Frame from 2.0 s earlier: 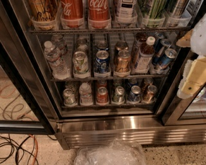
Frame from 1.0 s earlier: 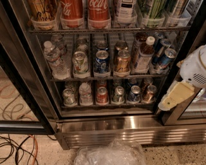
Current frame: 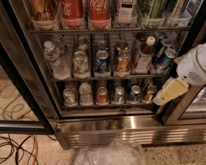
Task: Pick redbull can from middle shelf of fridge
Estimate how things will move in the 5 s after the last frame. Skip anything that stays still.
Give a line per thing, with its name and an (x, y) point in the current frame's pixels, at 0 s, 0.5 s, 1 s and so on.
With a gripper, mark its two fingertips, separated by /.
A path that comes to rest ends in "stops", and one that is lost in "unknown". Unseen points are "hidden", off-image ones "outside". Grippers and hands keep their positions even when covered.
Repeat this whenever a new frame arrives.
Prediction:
robot gripper with yellow fingers: (155, 102)/(174, 61) (144, 101)/(169, 68) (138, 96)/(167, 70) (135, 91)/(167, 69) (136, 89)/(169, 67) (136, 82)/(173, 64) (139, 74)/(179, 58) (133, 75)/(176, 60) (132, 75)/(174, 61) (131, 74)/(171, 63) (132, 72)/(171, 66)

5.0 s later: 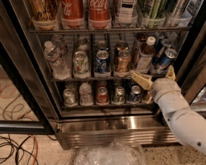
robot gripper with yellow fingers: (132, 72)/(171, 66) (133, 69)/(170, 66) (135, 65)/(169, 65) (136, 66)/(171, 66) (137, 66)/(173, 67) (140, 65)/(174, 67) (144, 64)/(173, 66) (147, 64)/(175, 66) (149, 63)/(173, 65) (151, 60)/(172, 62) (154, 56)/(174, 58)

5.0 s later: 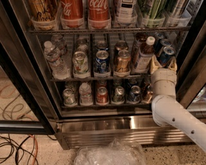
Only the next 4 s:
blue and silver Red Bull can: (165, 58) (164, 58) (163, 58) (162, 57) (162, 58) (163, 51) (164, 48) (170, 59) (177, 74)
robot gripper with yellow fingers: (154, 56)/(174, 58) (154, 55)/(174, 56) (154, 55)/(173, 55) (154, 56)/(171, 55) (154, 55)/(171, 54) (155, 48)/(173, 49) (155, 44)/(174, 44) (161, 55)/(181, 54) (166, 71)/(187, 68)

